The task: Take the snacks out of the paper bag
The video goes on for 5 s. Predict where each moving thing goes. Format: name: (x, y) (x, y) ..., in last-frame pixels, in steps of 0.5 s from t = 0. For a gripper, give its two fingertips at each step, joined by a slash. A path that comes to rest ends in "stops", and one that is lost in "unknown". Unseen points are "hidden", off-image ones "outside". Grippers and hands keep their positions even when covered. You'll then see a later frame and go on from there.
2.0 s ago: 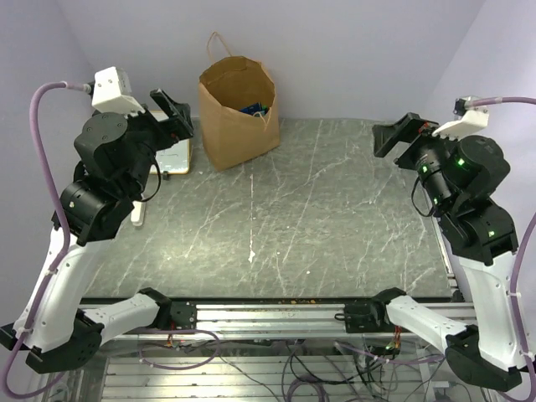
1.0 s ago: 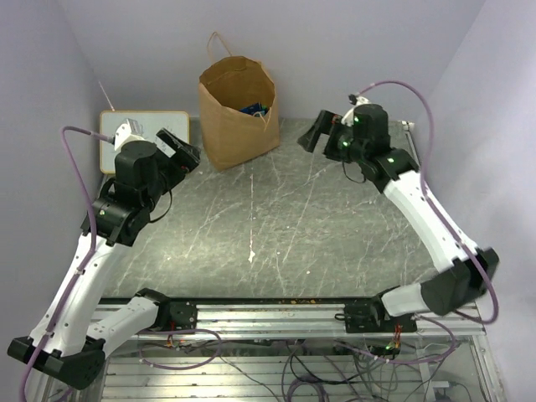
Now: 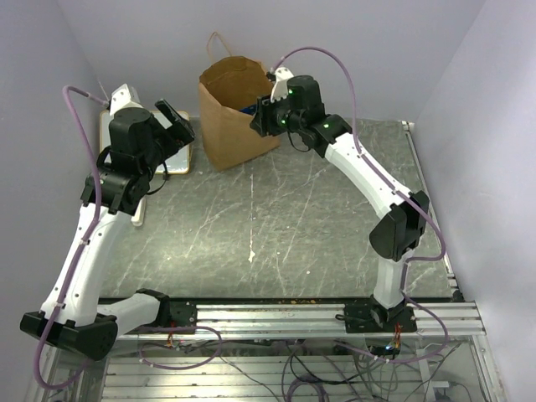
brown paper bag: (239, 113) (239, 117) (256, 151) (265, 164) (266, 165) (257, 164) (225, 173) (226, 196) (228, 200) stops
green Chuba chips bag: hidden hidden (270, 162) (272, 166) (272, 168) (268, 165) (229, 166) (230, 184) (232, 186) stops
blue Burts chips bag: (252, 111) (252, 121) (268, 160) (275, 174) (275, 174) (270, 177) (234, 185) (239, 206) (241, 208) (239, 211) (239, 213)
blue Kettle chips bag: hidden (255, 131) (271, 166) (278, 180) (278, 180) (274, 183) (236, 191) (240, 210) (243, 212) (240, 215) hidden
robot's left gripper: (162, 140)/(189, 123) (168, 141)/(194, 124) (193, 134)/(215, 118) (223, 126)/(241, 112) (250, 109)/(256, 103) (250, 88)/(250, 88) (221, 105)/(221, 105) (219, 140)/(219, 140) (222, 144)/(222, 144) (223, 148)/(223, 148) (224, 150)/(224, 150)
robot's right gripper: (250, 126)/(260, 122) (253, 139)/(254, 138) (280, 197)/(281, 197) (302, 219)/(303, 218) (305, 219)/(305, 218) (285, 217)/(285, 217) (245, 238)/(245, 238) (264, 255)/(268, 252) (264, 233)/(277, 217) (250, 215)/(255, 195) (237, 210)/(237, 197)

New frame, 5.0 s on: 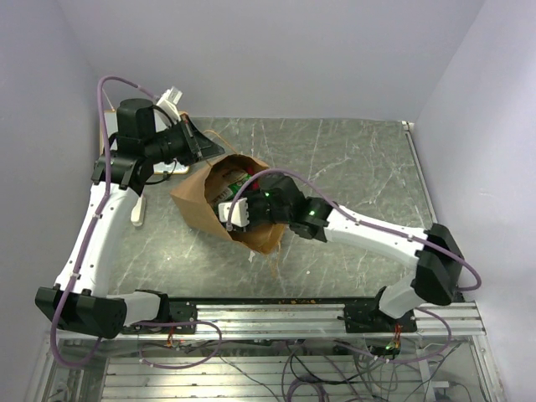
green Chuba chips bag: (231, 188) (231, 188) hidden hidden hidden (229, 192) (235, 192) (248, 180) (273, 153) (297, 125) (297, 117)
robot's left gripper: (224, 150)/(224, 150) (224, 151)/(224, 151) (225, 151)/(225, 151) (225, 151)/(225, 151) (224, 150)/(224, 150) (221, 147)/(221, 147) (219, 142)/(219, 142) (213, 138)/(213, 138) (208, 136)/(208, 136) (207, 136)/(207, 136) (208, 145)/(208, 145)
robot's right gripper: (237, 210)/(235, 198) (239, 200)/(238, 188) (233, 199)/(230, 183) (227, 196)/(224, 183) (225, 190)/(224, 189) (232, 184)/(232, 183) (245, 186)/(246, 185) (258, 172)/(259, 171) (295, 161)/(296, 160) (321, 108)/(322, 108) (310, 98)/(311, 98)

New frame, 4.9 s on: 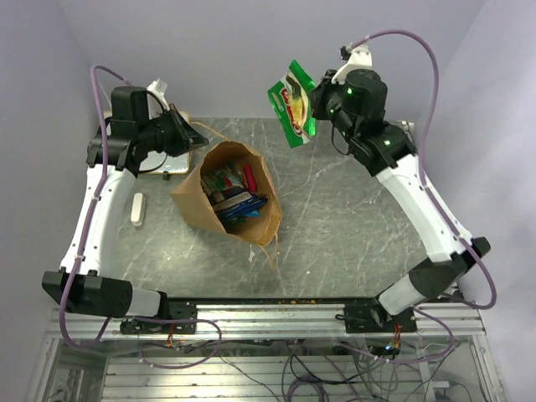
brown paper bag: (229, 193) (232, 203) stops
green Chuba chips bag: (294, 104) (305, 159) (337, 201) (350, 213) stops
robot's left gripper: (207, 141)/(207, 141) (217, 156)/(217, 156) (220, 167)/(220, 167) stops
robot's right gripper: (310, 92)/(311, 92) (325, 139)/(326, 140) (366, 196)/(367, 198) (391, 224)/(406, 241) (316, 197)/(335, 199) (263, 237)/(266, 217) (241, 223)/(239, 209) (238, 215)/(235, 205) (237, 219)/(234, 206) (235, 217)/(231, 204) (232, 211)/(230, 203)

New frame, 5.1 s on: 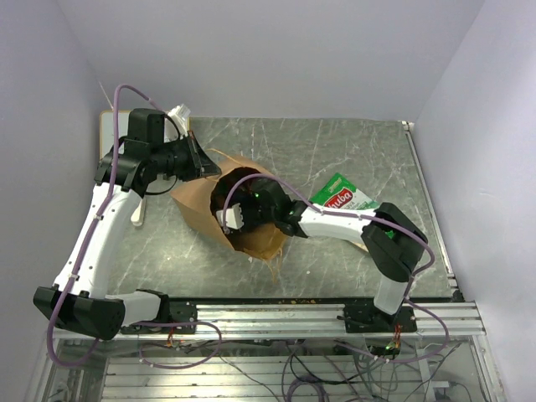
blue Burts chips bag: hidden (234, 211) (253, 210) (302, 184) (339, 162) (342, 182) (344, 201) (341, 202) stops
robot's right gripper: (231, 208)/(231, 206) (241, 200)/(241, 199) (267, 212)/(267, 211) (316, 189)/(317, 188) (341, 168)/(342, 168) (339, 180)/(339, 180) (349, 209)/(349, 209) (345, 210)/(345, 211) (343, 207)/(344, 208) (339, 203)/(343, 213) (337, 213)/(351, 223)

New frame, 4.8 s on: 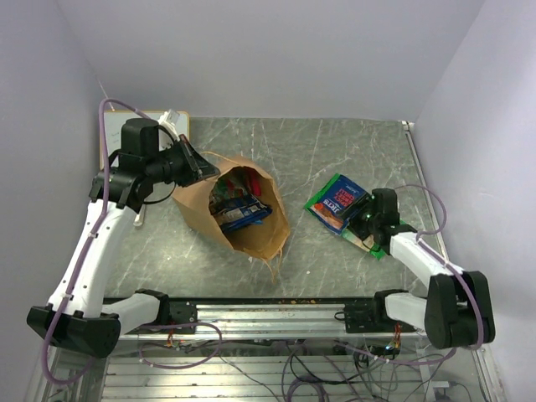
blue Kettle chips bag: (241, 214) (241, 214) (239, 216) (234, 220) (234, 222) hidden hidden (234, 223) (243, 229) (278, 188) (316, 145)
robot's left gripper: (219, 170)/(219, 170) (219, 174)/(219, 174) (217, 177)/(217, 177) (217, 182)/(217, 182) (219, 178)/(219, 178) (219, 179)/(219, 179) (221, 178)/(221, 178) (219, 174)/(219, 174) (218, 167)/(218, 167) (216, 167)/(216, 167) (215, 172)/(215, 172)
robot's right gripper: (338, 213)/(348, 225) (315, 216)/(330, 214) (266, 238)/(267, 213) (248, 240)/(241, 220) (242, 225)/(237, 212) (239, 221)/(235, 210) (234, 217)/(233, 214) (240, 211)/(239, 209) (251, 215)/(251, 212) (290, 204)/(291, 202) (318, 147)/(320, 147)

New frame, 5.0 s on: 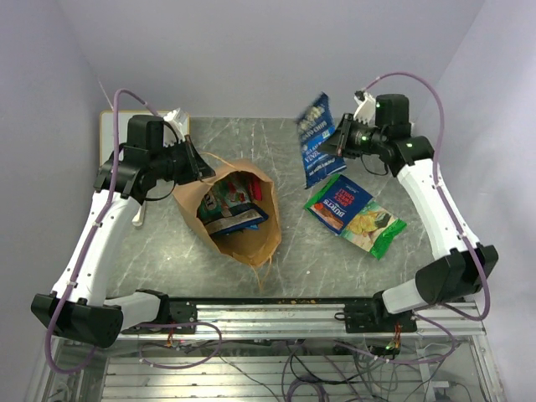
green Chuba chips bag: (353, 215) (353, 215) (353, 215) (353, 215) (354, 216) (357, 218) stops
blue Kettle chips bag: (319, 141) (333, 181) (337, 189) (339, 194) (342, 199) (343, 204) (348, 209) (350, 210) (353, 207) stops
robot's left gripper: (215, 172)/(215, 172) (221, 172)/(221, 172) (227, 175)/(227, 175) (228, 175)/(228, 175) (228, 175)/(228, 175) (229, 175)/(229, 175) (230, 172)/(230, 172) (231, 175)/(231, 175) (231, 173)/(231, 173) (226, 177)/(226, 177) (224, 178)/(224, 178)
robot's right gripper: (318, 149)/(320, 149) (330, 172)/(332, 173) (338, 177)/(339, 178) (340, 191)/(341, 193) (342, 201)/(344, 203) (341, 208)/(353, 219) (353, 215)/(373, 227) (326, 201)/(348, 204) (281, 224)/(298, 215) (268, 256)/(274, 231) (238, 247)/(234, 227)

